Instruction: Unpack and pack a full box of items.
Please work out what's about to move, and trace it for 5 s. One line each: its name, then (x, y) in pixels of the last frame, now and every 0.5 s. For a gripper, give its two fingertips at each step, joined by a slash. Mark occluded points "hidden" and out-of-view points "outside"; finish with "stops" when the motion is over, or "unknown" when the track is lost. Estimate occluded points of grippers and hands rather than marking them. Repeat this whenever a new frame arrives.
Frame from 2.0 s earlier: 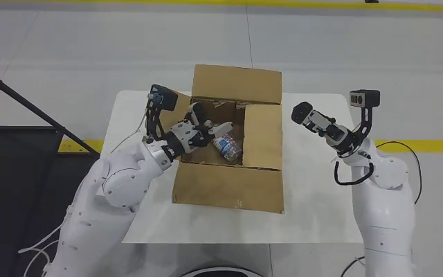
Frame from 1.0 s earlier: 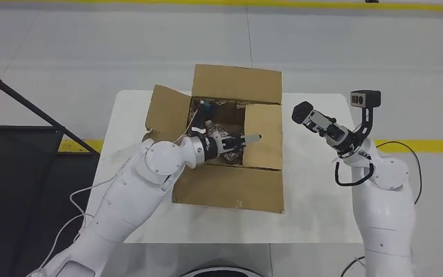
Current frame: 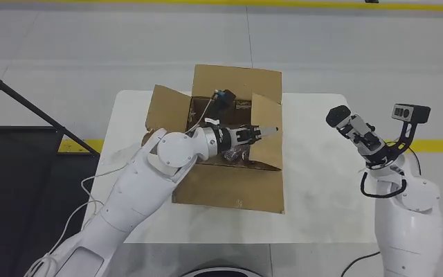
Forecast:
robot's left gripper: (251, 133)/(277, 129) (282, 124)/(313, 123) (298, 132)/(331, 134) (295, 141)/(330, 141) (301, 129)/(336, 129) (262, 97)/(293, 96) (204, 101)/(225, 100) (189, 98)/(207, 97) (179, 100)/(195, 99) (156, 95)/(167, 91) (104, 103)/(102, 89)
robot's right gripper: (354, 118)/(331, 110) (383, 127)/(358, 117) (409, 139)/(382, 128) (401, 136)/(375, 124) (389, 131)/(363, 121) (343, 123)/(323, 120) (311, 120)/(306, 127) (291, 126)/(291, 133) (280, 126)/(281, 132) (280, 108)/(281, 110) (225, 119)/(241, 111)

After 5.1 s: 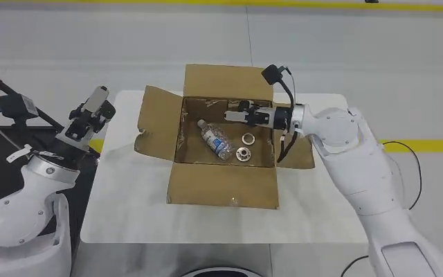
plastic water bottle: (216, 141) (216, 141) (216, 141) (216, 141) (215, 140) (212, 139) (209, 134) (222, 126) (236, 119) (267, 116) (346, 131)
robot's left gripper: (104, 103)/(102, 89) (105, 105)/(104, 91) (107, 114)/(102, 99) stops
robot's right gripper: (225, 116)/(240, 109) (213, 130)/(232, 117) (198, 158)/(225, 133) (200, 151)/(229, 130) (201, 152)/(230, 132) (207, 146)/(221, 136) (202, 142)/(216, 133) (208, 144)/(224, 133) (211, 144)/(227, 132) (262, 113)/(282, 107) (339, 141)/(362, 141)

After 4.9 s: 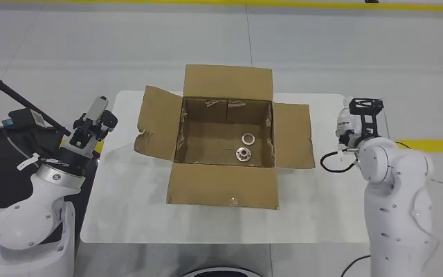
plastic water bottle: (347, 126) (340, 151) (336, 156) (336, 158) (336, 158) hidden (336, 158) stops
robot's right gripper: (337, 131)/(361, 132) (332, 156)/(353, 157) (326, 157)/(351, 159) (323, 145)/(368, 147) (266, 123)/(309, 102) (226, 136)/(255, 114) (237, 137)/(250, 127) (243, 138)/(255, 128) (244, 140)/(256, 130) (239, 145)/(251, 135) (240, 147)/(252, 138)

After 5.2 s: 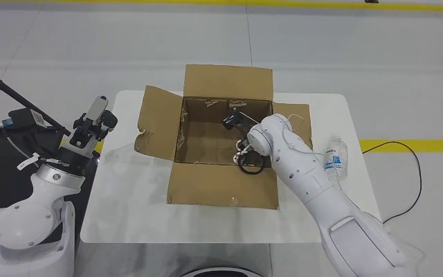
metal ring: (242, 145) (232, 136) (281, 107) (332, 125) (320, 134) (312, 137) (310, 142) (310, 145) stops
robot's right gripper: (242, 146)/(247, 142) (234, 133)/(234, 133) (284, 104)/(285, 104) (344, 127)/(345, 127) (323, 132)/(323, 133) (316, 135)/(317, 135) (315, 140)/(316, 140) (311, 144)/(319, 144) (313, 137)/(326, 137) (311, 113)/(333, 111) (249, 122)/(281, 105)

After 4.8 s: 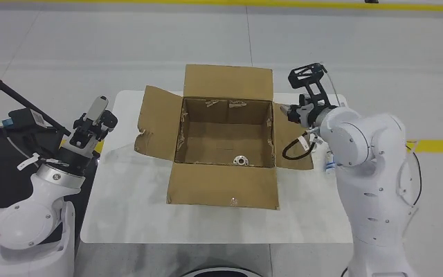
round metal flange: (241, 162) (241, 162) (241, 162) (241, 162) (241, 162) (241, 162) (241, 162) (240, 161) (236, 157) (224, 141) (224, 133)
robot's right gripper: (279, 109)/(303, 101) (230, 133)/(267, 110) (221, 134)/(259, 112) (215, 140)/(251, 119) (215, 149)/(248, 134) (226, 157)/(244, 151) (229, 162)/(247, 157) (231, 165)/(244, 161) (232, 159)/(239, 157) (221, 141)/(228, 139) (221, 133)/(227, 129)

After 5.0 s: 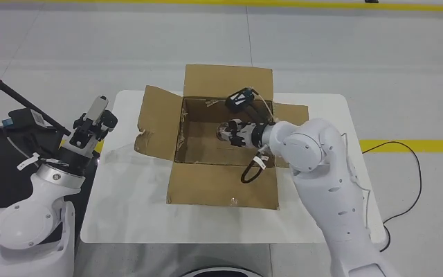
round metal flange: (224, 132) (227, 133) (226, 134) (225, 129) (232, 131) (247, 130) (271, 135) (308, 157) (321, 184) (315, 191) (314, 192)
robot's right gripper: (221, 133)/(228, 129) (225, 135)/(231, 131) (223, 137)/(230, 132) (222, 130)/(228, 124) (231, 134)/(236, 127) (244, 132)/(250, 126) (265, 135)/(273, 130) (305, 155)/(314, 153) (319, 185)/(327, 184) (312, 189)/(320, 189) (311, 191)/(319, 191)

